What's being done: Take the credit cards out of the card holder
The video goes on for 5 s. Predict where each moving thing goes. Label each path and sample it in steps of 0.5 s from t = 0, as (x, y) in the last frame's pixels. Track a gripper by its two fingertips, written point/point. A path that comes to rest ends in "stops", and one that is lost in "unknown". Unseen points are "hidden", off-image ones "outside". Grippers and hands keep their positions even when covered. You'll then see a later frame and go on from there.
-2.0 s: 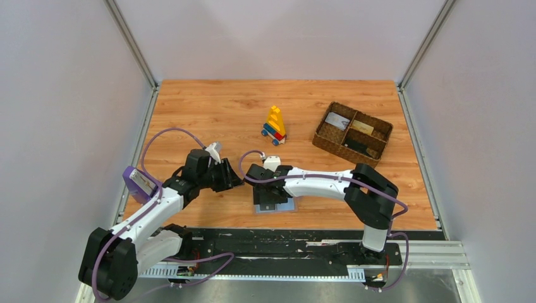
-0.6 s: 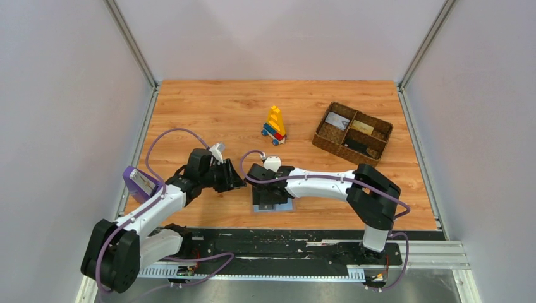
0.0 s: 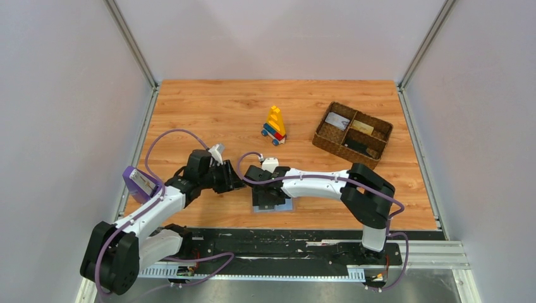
black credit card: (265, 199) (265, 199) (265, 199) (265, 197) (264, 197) (266, 198) (269, 200) (274, 200) (277, 199) stops
robot's left gripper: (239, 187)/(246, 185) (241, 187)/(247, 185) (249, 186)/(252, 185) (253, 189)/(255, 188) (254, 192)/(256, 191) (258, 192)/(260, 191) (263, 193)/(264, 192) (265, 191)/(267, 191) (263, 192)/(266, 192) (265, 193)/(268, 193) (267, 196)/(270, 195)
robot's right gripper: (259, 203)/(273, 202) (260, 203)/(273, 202) (260, 202)/(272, 202) (258, 199)/(270, 199) (258, 199)/(270, 199) (257, 201)/(270, 201) (261, 200)/(271, 201) (273, 197)/(278, 198) (279, 197)/(283, 197) (281, 192)/(286, 193) (278, 194)/(282, 194)

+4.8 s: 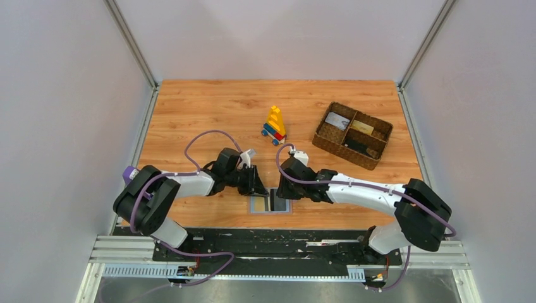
black credit card: (280, 199) (280, 199) (280, 199) (280, 199) (280, 199) (272, 198) (266, 194) (262, 188) hidden hidden (275, 183)
robot's left gripper: (266, 195)/(269, 195) (269, 196)/(273, 195) (271, 196)/(275, 196) (271, 195)/(273, 195) (274, 195)/(274, 195) (266, 192)/(266, 192) (260, 187)/(260, 187) (257, 184)/(257, 184) (256, 179)/(256, 179) (247, 170)/(257, 168) (251, 171)/(261, 174)
robot's right gripper: (278, 194)/(282, 194) (283, 201)/(286, 202) (282, 202)/(284, 202) (284, 201)/(286, 201) (284, 201)/(286, 202) (285, 200)/(287, 201) (278, 187)/(282, 185) (261, 205)/(267, 194) (261, 191)/(264, 188) (266, 180)/(266, 180) (280, 185)/(280, 185)

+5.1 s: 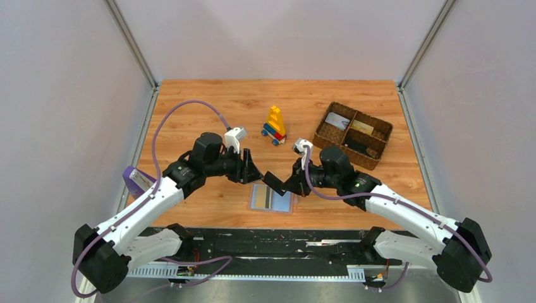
black credit card: (275, 183) (276, 187) (277, 174) (276, 167) (277, 175) (278, 187) (278, 191) (278, 192) (279, 191) (280, 185) (312, 154)
robot's left gripper: (254, 174)/(263, 177) (263, 176)/(270, 180) (266, 175)/(273, 176) (274, 166)/(274, 166) (274, 175)/(274, 175) (274, 187)/(274, 187) (274, 190)/(274, 190) (274, 191)/(274, 191) (274, 191)/(274, 191) (272, 187)/(276, 191) (260, 175)/(273, 181)
robot's right gripper: (281, 187)/(281, 187) (282, 192)/(282, 192) (282, 177)/(282, 177) (280, 176)/(283, 175) (289, 167)/(294, 162) (283, 167)/(285, 163) (283, 175)/(284, 171) (282, 177)/(283, 174) (281, 180)/(282, 179) (283, 175)/(283, 175) (325, 140)/(325, 140)

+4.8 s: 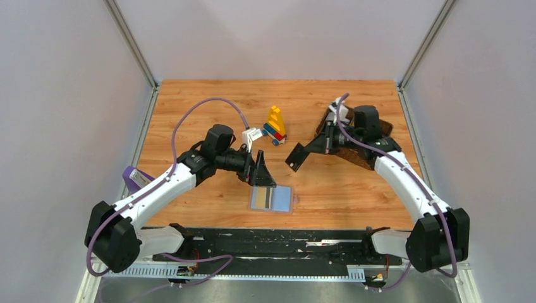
black credit card: (297, 157) (343, 148) (363, 141) (363, 142) (362, 143) (362, 144) (359, 145) stops
robot's left gripper: (265, 179)/(276, 185) (248, 174)/(264, 182) (245, 175)/(262, 183) (245, 175)/(262, 183) (245, 175)/(262, 183) (245, 175)/(262, 183) (240, 173)/(259, 181) (240, 177)/(258, 180) (253, 190)/(259, 191) (255, 195)/(257, 195) (255, 195)/(257, 195)
robot's right gripper: (305, 148)/(305, 148) (362, 138)/(362, 138) (373, 135)/(373, 135) (367, 139)/(367, 139) (364, 140)/(364, 140) (363, 136)/(364, 140) (362, 138)/(364, 141) (348, 125)/(352, 128) (287, 180)/(289, 181) (273, 196)/(275, 196) (270, 198)/(272, 198)

